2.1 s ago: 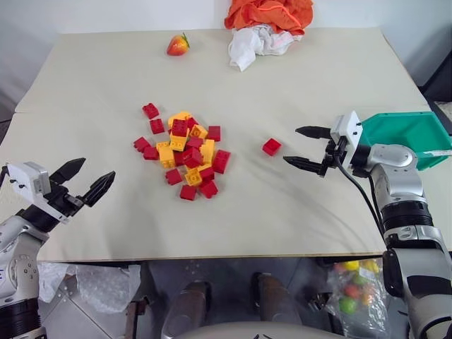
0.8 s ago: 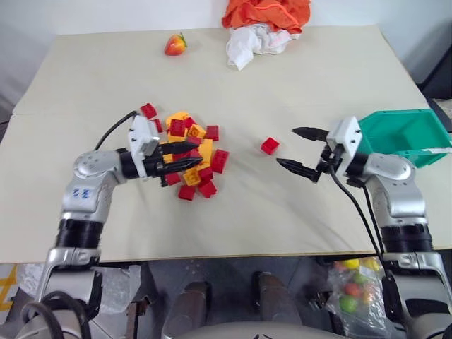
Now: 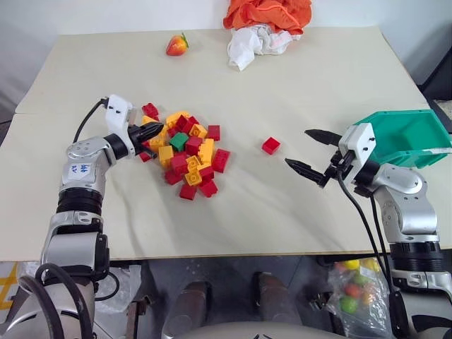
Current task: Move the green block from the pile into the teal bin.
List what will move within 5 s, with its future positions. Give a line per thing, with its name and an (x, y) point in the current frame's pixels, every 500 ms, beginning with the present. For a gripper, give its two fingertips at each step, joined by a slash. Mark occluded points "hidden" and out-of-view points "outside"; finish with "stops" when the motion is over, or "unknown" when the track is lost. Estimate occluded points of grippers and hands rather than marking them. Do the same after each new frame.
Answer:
green block: (179, 141) (181, 141) (173, 143) (177, 143) (175, 142) (176, 141) (168, 125) (192, 126) (194, 139) stops
red block: (194, 145) (195, 145) (189, 146) (191, 145) (191, 145) (191, 143) (185, 129) (206, 136) (202, 151) (204, 144) (197, 150)
red block: (179, 165) (183, 169) (184, 176) (187, 175) stops
long yellow block: (153, 125) (153, 132) (143, 133) (148, 133) hidden hidden hidden hidden hidden hidden hidden
yellow block: (166, 156) (168, 165) (166, 169) (169, 169) (169, 169) (170, 169) (169, 169) (173, 169) stops
left gripper: (163, 125)/(164, 128) (176, 146)/(175, 149) (124, 146)/(132, 155) (124, 136)/(145, 158) (152, 132)/(169, 151) (174, 132)/(187, 149) (167, 119)/(179, 133) (190, 117)/(199, 137) (186, 126)/(194, 152) (185, 122)/(197, 146) (178, 127)/(190, 147)
right gripper: (304, 131)/(285, 159) (294, 121)/(277, 150) (290, 121)/(274, 150) (277, 130)/(268, 163) (275, 126)/(265, 161) (275, 119)/(263, 154) (284, 115)/(270, 149) (303, 110)/(285, 144) stops

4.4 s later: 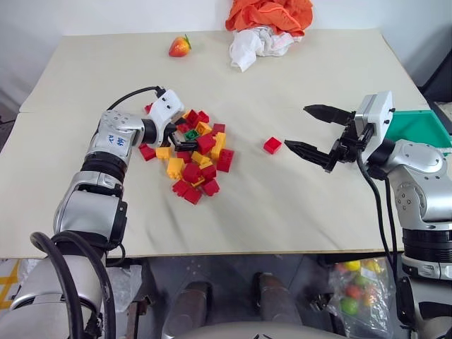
green block: (191, 137) (191, 139) (191, 141) (191, 141) (190, 137) (200, 131) (273, 165) (275, 173) (275, 173) (275, 173) (295, 154)
red block: (206, 143) (198, 149) (191, 155) (201, 152) (202, 151) (198, 151) hidden (198, 151) stops
left gripper: (186, 121)/(198, 146) (179, 126)/(192, 147) (172, 130)/(185, 148) (173, 132)/(187, 150) (182, 132)/(195, 150) (194, 129)/(205, 140) (270, 158)/(275, 174) (251, 136)/(257, 163) (198, 136)/(205, 165) (191, 147)/(198, 179) (205, 140)/(212, 173)
right gripper: (303, 108)/(284, 141) (303, 108)/(284, 141) (303, 109)/(283, 141) (304, 109)/(284, 142) (305, 109)/(284, 140) (312, 109)/(290, 140) (331, 111)/(306, 142) (352, 126)/(326, 156) (342, 152)/(326, 184) (282, 157)/(272, 179) (286, 145)/(278, 159)

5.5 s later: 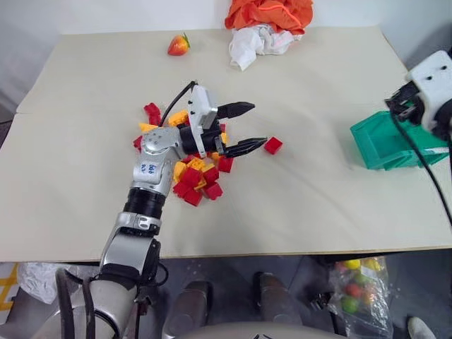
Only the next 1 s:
left gripper: (255, 105)/(268, 139) (226, 94)/(241, 124) (138, 142)/(157, 165)
right gripper: (386, 101)/(390, 113) (394, 106)/(363, 107) (310, 137)/(299, 166)

